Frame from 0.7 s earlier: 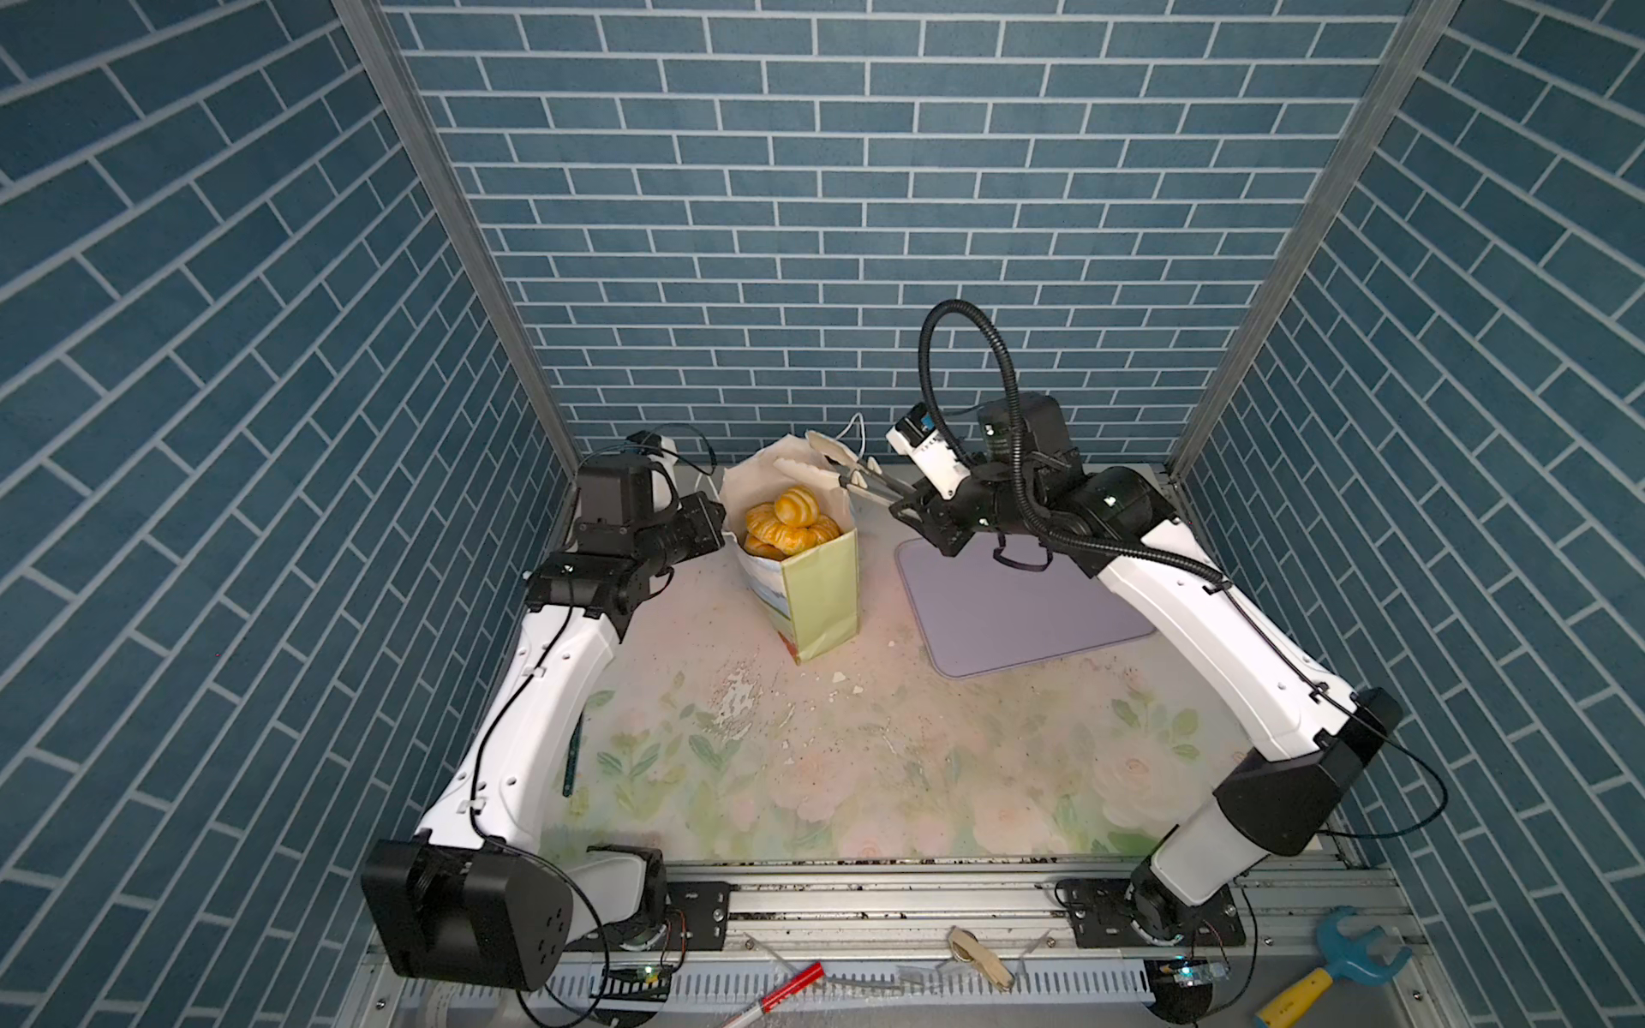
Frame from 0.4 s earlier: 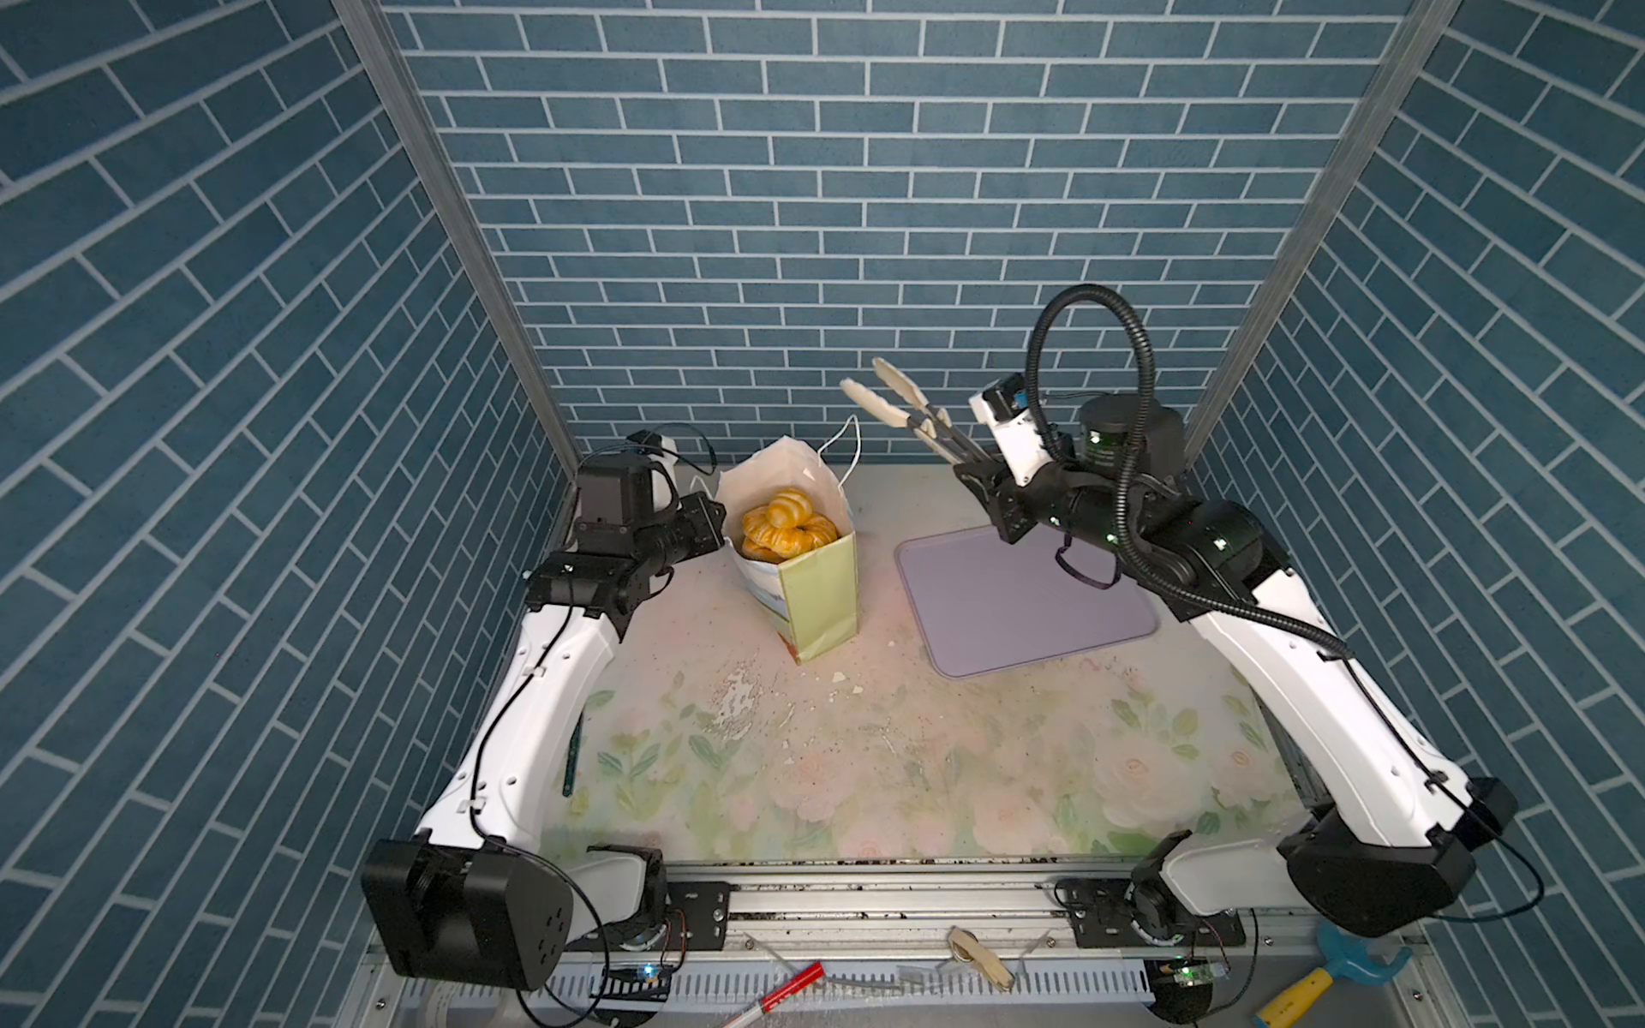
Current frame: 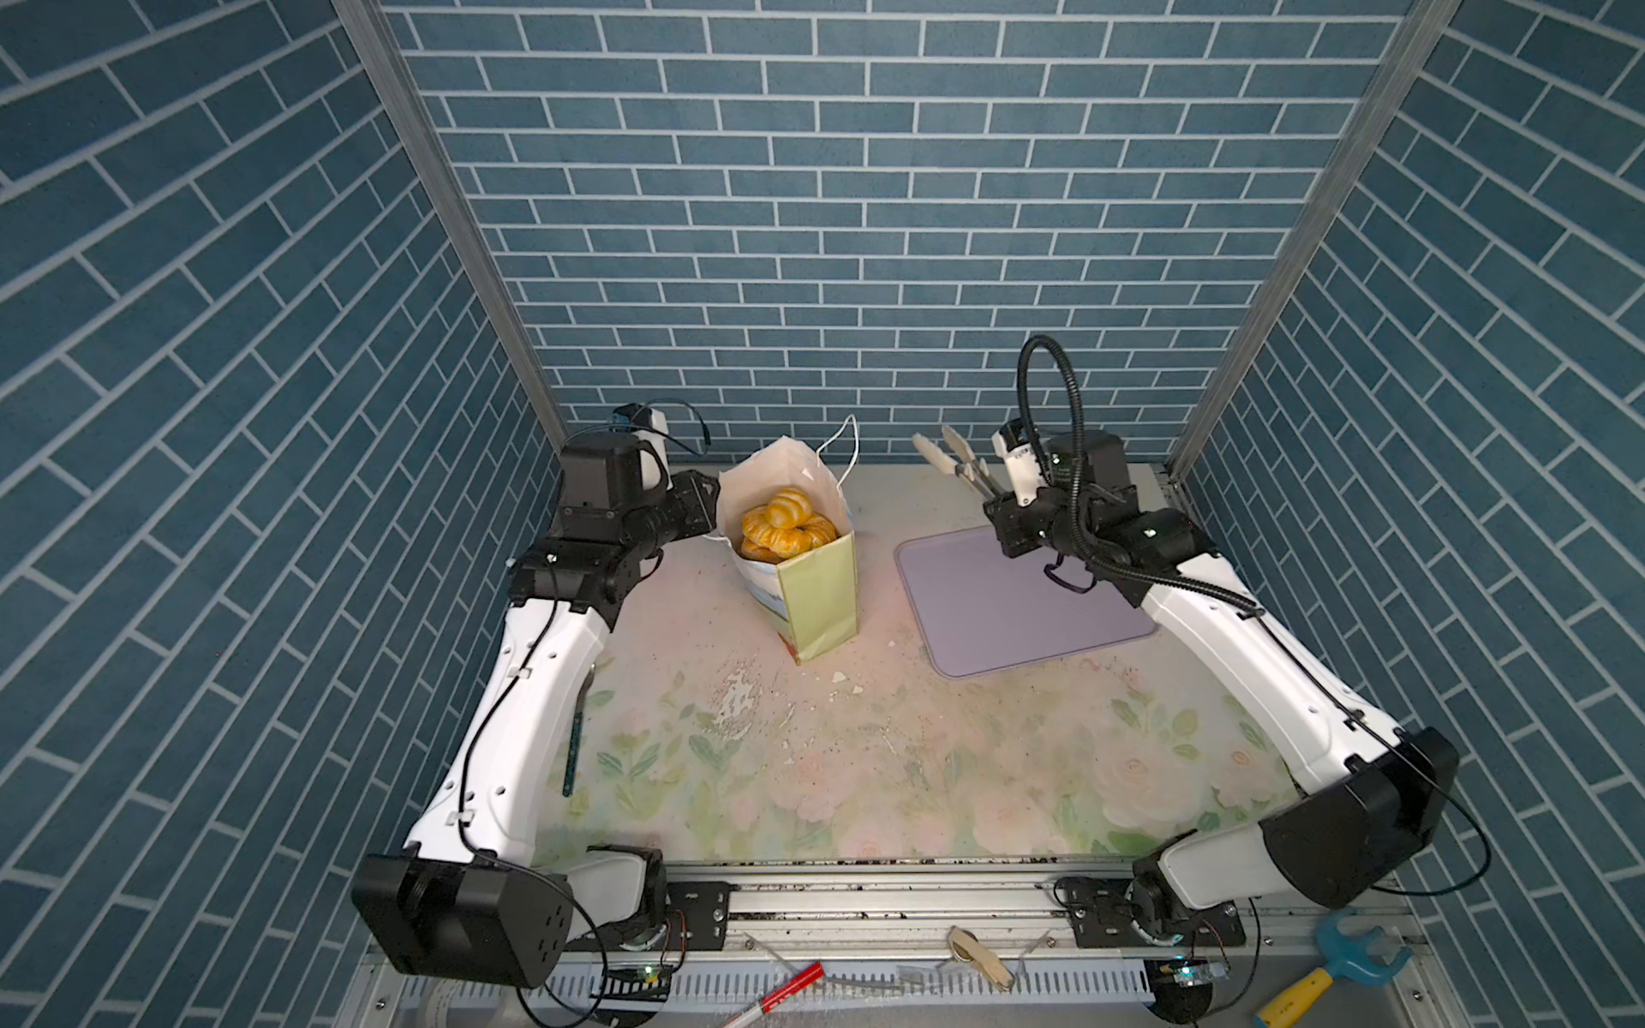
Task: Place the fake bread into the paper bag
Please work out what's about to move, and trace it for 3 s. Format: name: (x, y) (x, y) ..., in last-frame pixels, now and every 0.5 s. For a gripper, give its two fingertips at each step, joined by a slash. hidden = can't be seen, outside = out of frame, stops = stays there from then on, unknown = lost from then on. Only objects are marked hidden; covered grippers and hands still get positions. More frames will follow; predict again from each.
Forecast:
metal tongs with cream tips: (961, 465) (900, 545) (882, 573) (884, 599) stops
robot's left gripper: (701, 487)/(720, 482) (630, 487)/(676, 477) (632, 510)/(678, 498) (636, 511)/(681, 500) (606, 513)/(653, 499) (573, 591)/(620, 574) (617, 621)/(661, 611)
robot's right gripper: (986, 507)/(1005, 500) (918, 571)/(935, 567) (885, 602)/(905, 598) (880, 621)/(909, 618) (897, 601)/(942, 592) (1077, 574)/(1144, 582) (1104, 619)/(1169, 632)

